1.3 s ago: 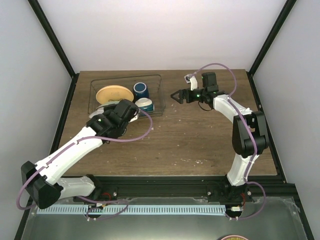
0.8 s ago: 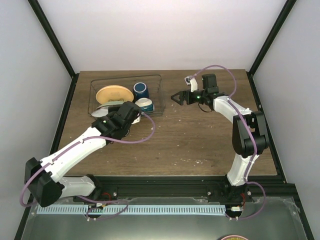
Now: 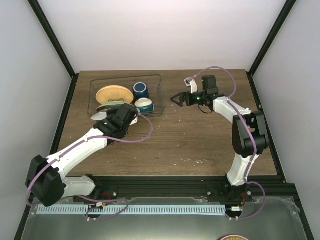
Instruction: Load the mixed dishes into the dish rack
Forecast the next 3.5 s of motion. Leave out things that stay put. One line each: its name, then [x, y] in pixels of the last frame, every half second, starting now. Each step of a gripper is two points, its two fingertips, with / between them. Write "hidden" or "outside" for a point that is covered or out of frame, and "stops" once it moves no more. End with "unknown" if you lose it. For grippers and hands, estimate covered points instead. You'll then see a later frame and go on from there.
orange plate: [114, 95] [115, 97] [115, 102] stops
robot's left gripper: [113, 111]/[114, 113] [115, 110]/[115, 113] [112, 105]/[114, 110] [115, 100]/[124, 118] [88, 78]/[110, 84] [71, 91]/[87, 84] [65, 96]/[82, 87] [64, 95]/[81, 87]
robot's right gripper: [172, 99]/[182, 97] [172, 100]/[182, 98] [172, 101]/[182, 99] [172, 101]/[182, 100] [175, 85]/[188, 84] [214, 82]/[230, 87] [215, 87]/[229, 93] [214, 86]/[229, 92]

